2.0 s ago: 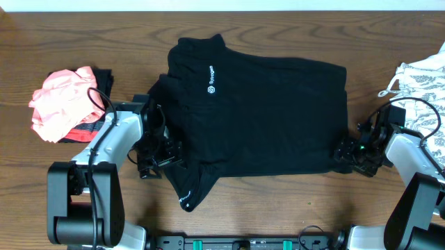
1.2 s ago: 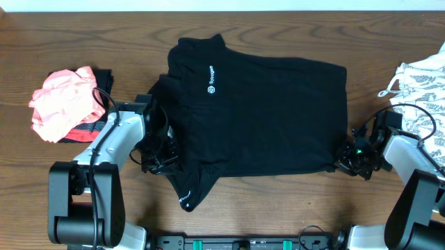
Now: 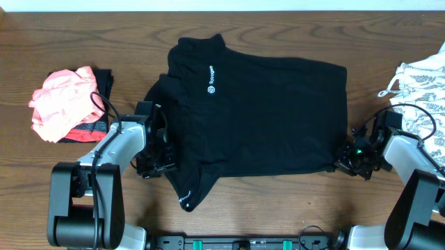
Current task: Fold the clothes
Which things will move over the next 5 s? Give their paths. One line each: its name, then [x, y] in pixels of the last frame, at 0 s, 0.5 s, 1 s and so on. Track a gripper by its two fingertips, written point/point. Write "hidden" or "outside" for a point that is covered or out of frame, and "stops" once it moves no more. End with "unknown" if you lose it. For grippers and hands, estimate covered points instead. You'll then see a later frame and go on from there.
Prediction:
black t-shirt: [247, 116] [247, 116] [246, 115] [246, 106] [246, 100] [246, 101] [247, 101] [248, 101] [249, 101] [250, 93] [248, 92]
robot's left gripper: [161, 173]/[177, 169] [177, 168]/[178, 168] [169, 158]/[169, 158] [164, 132]/[164, 132] [158, 125]/[159, 125] [156, 120]/[157, 119] [156, 138]/[171, 134] [176, 135]/[190, 133] [188, 127]/[189, 127] [177, 108]/[177, 108] [166, 106]/[166, 106]
robot's right gripper: [334, 166]/[334, 166] [334, 166]/[334, 166] [326, 162]/[326, 162] [339, 141]/[339, 141] [351, 134]/[351, 134] [351, 134]/[351, 134] [350, 136]/[350, 136] [349, 136]/[349, 136] [349, 137]/[349, 137] [348, 131]/[348, 131] [350, 115]/[350, 115]

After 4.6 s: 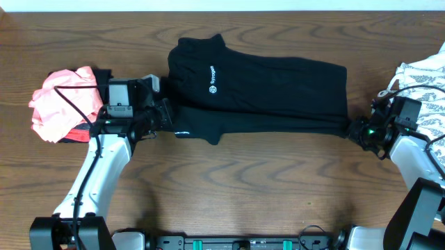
robot's left gripper: [174, 108]/[174, 108] [165, 105]/[166, 105] [164, 107]/[169, 106] [167, 106]/[176, 104] [198, 115]/[203, 114] [193, 118]/[198, 118] [182, 115]/[187, 114] [180, 114]/[193, 111] [158, 121]/[175, 117] [166, 139]/[182, 134] [171, 129]/[186, 125]
robot's right gripper: [348, 129]/[348, 129] [350, 114]/[350, 114] [353, 108]/[358, 111] [356, 112]/[357, 113] [333, 112]/[333, 112] [330, 115]/[330, 115] [338, 116]/[338, 116] stops

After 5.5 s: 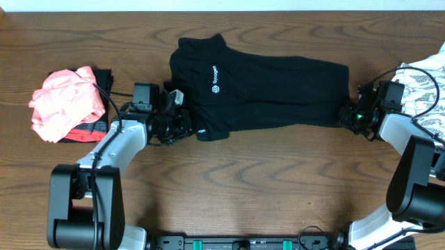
robot's left gripper: [199, 127]/[199, 127] [197, 117]/[197, 117] [197, 119]/[197, 119] [195, 128]/[198, 127] [195, 129]/[198, 128] [198, 95]/[199, 95] [193, 91]/[193, 90] [200, 102]/[211, 99] [186, 82]/[201, 77] [191, 90]/[196, 89] [169, 104]/[173, 103]

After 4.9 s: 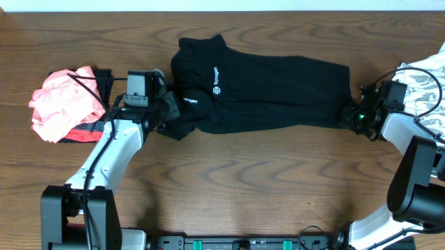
robot's left gripper: [175, 103]/[179, 101] [165, 110]/[168, 109] [169, 121]/[171, 120] [139, 121]/[141, 119] [135, 120]/[143, 115] [159, 74]/[162, 73] [203, 99]/[205, 99] [201, 101]/[207, 101] [162, 47]/[185, 46] [169, 45]/[190, 44] [171, 28]/[189, 24]
robot's right gripper: [342, 119]/[342, 119] [342, 119]/[342, 119] [342, 119]/[342, 119] [342, 119]/[342, 119] [342, 119]/[342, 119] [342, 119]/[342, 119] [342, 119]/[342, 119] [341, 119]/[343, 120] [355, 88]/[375, 96] [362, 66]/[381, 73] [350, 59]/[368, 66]

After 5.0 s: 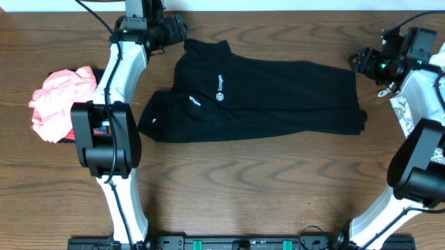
robot's left gripper: [171, 28]/[189, 24] [181, 45]/[197, 41] [181, 49]/[197, 45] [188, 48]/[202, 46] [188, 50]/[192, 49] [187, 45]/[191, 45] [192, 39]/[196, 39] [192, 44]/[193, 44] [192, 48]/[193, 48] [190, 43]/[196, 42] [188, 46]/[193, 45]
robot's right gripper: [350, 59]/[368, 66] [354, 69]/[371, 79] [353, 72]/[369, 82] [352, 74]/[365, 82] [356, 76]/[365, 81] [350, 80]/[363, 87] [351, 77]/[365, 84] [355, 70]/[366, 75] [347, 70]/[356, 75] [345, 69]/[353, 74] [346, 70]/[352, 73]

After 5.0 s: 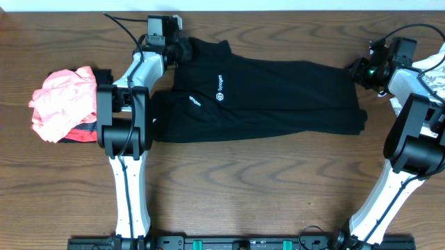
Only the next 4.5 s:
robot's left gripper: [188, 46]/[193, 45] [182, 46]/[191, 44] [183, 48]/[193, 46] [192, 49]/[196, 48] [190, 47]/[191, 47] [189, 39]/[190, 39] [187, 50]/[188, 50] [176, 40]/[177, 40] [174, 45]/[179, 44] [166, 48]/[180, 46]
robot's right gripper: [346, 70]/[352, 73] [345, 70]/[352, 74] [345, 70]/[352, 74] [345, 70]/[352, 74] [346, 73]/[346, 73] [351, 71]/[351, 71] [354, 67]/[354, 67] stops

